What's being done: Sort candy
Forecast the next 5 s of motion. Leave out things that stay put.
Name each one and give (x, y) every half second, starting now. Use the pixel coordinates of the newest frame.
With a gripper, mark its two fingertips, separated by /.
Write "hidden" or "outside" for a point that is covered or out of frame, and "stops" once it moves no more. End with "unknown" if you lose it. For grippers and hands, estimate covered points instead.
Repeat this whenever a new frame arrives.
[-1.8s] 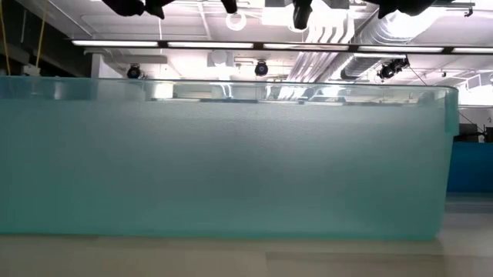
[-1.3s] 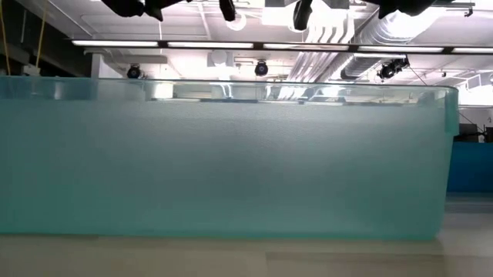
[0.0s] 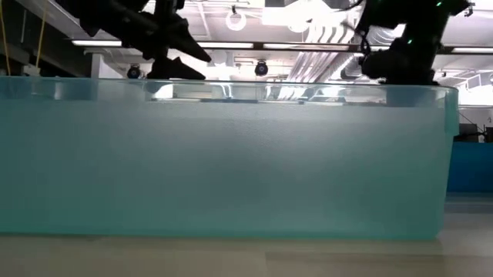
red candy packet: hidden hidden hidden hidden hidden hidden hidden hidden (376, 47) (318, 18) (302, 13)
robot's left gripper: (204, 76)/(209, 61) (210, 63)/(213, 45) (210, 63)/(213, 46) (210, 64)/(214, 47) (210, 64)/(214, 47) (210, 64)/(214, 48) (210, 64)/(214, 48) (211, 63)/(215, 46) (215, 55)/(218, 37) (221, 39)/(223, 21) outside
robot's right gripper: (389, 126)/(389, 126) (375, 134)/(386, 139) (485, 50)/(490, 85) outside outside outside outside outside (356, 38)/(356, 38) (308, 1)/(308, 1) outside

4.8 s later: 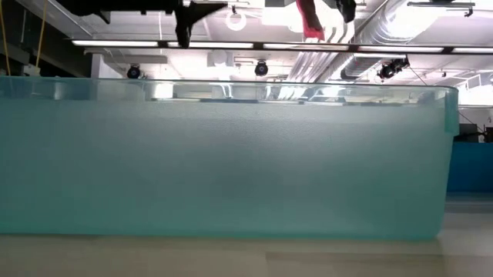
red candy packet: (310, 15) (290, 10) (330, 52) hidden hidden hidden hidden hidden hidden hidden hidden
robot's left gripper: (227, 2)/outside outside outside outside outside outside (225, 1)/outside (28, 110)/(38, 100) outside outside outside
robot's right gripper: outside outside (321, 31)/(321, 31) (349, 93)/(349, 93) (356, 135)/(358, 137) (332, 68)/(340, 82) outside/(312, 20) (312, 33)/(317, 51) (307, 54)/(313, 70) stops

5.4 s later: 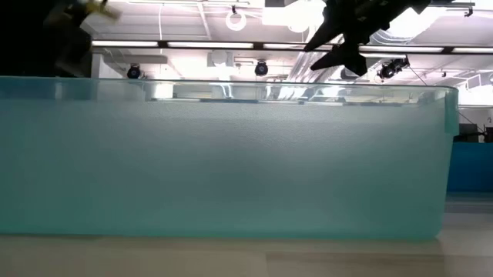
red candy packet: hidden (187, 29) (217, 34) (233, 36) (233, 36) (236, 37) hidden hidden hidden hidden hidden
robot's left gripper: (53, 107)/(53, 107) (191, 16)/(191, 16) (231, 17)/(231, 17) (231, 20)/(231, 20) (232, 19)/(232, 19) (227, 24)/(228, 21) (180, 48)/(188, 34) (183, 57)/(192, 43) stops
robot's right gripper: (305, 52)/(311, 68) outside/(287, 17) (257, 13)/(265, 27) (225, 35)/(238, 42) (224, 42)/(235, 46) (240, 44)/(240, 44) (350, 76)/(351, 76) (411, 134)/(412, 135) (400, 142)/(406, 145) (384, 107)/(396, 118) (464, 93)/(483, 110)

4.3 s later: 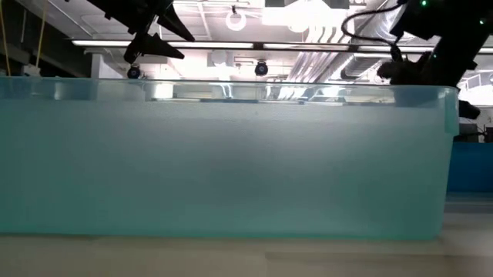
red candy packet: hidden hidden hidden hidden hidden (417, 69) (336, 24) (327, 28) hidden hidden hidden
robot's right gripper: (392, 134)/(406, 141) (409, 57)/(421, 78) outside outside outside (371, 41)/(371, 41) (323, 16)/(323, 16) (337, 47)/(337, 47) (399, 119)/(399, 119) (425, 161)/(425, 161) (412, 154)/(421, 154)

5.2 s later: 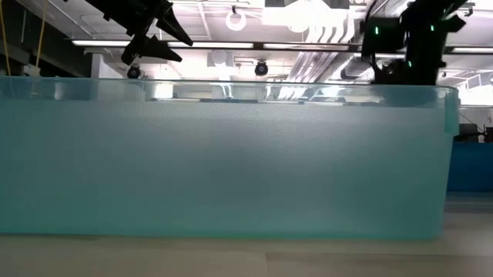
robot's right gripper: (397, 142)/(411, 144) (426, 63)/(436, 82) outside outside outside outside outside outside outside outside outside

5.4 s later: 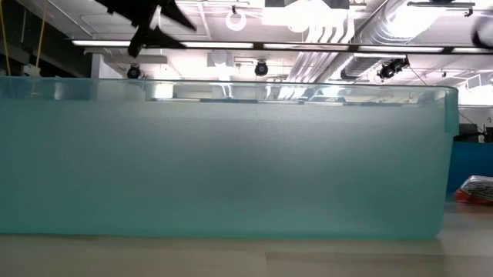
red candy packet: hidden (418, 50) (305, 31) (299, 27) (309, 32) hidden hidden hidden hidden hidden hidden
robot's left gripper: (186, 47)/(195, 32) (191, 28)/(198, 11) (194, 21)/(199, 2) (197, 11)/outside (197, 3)/outside (197, 5)/outside (197, 6)/outside (197, 6)/outside (196, 9)/outside (193, 13)/outside outside
robot's right gripper: outside (414, 49)/(414, 49) (300, 24)/(300, 24) (295, 17)/(295, 17) (343, 63)/(343, 63) (365, 130)/(365, 130) (348, 161)/(351, 163) (350, 125)/(362, 130) outside/(307, 8) outside/(300, 4) outside/(302, 13)

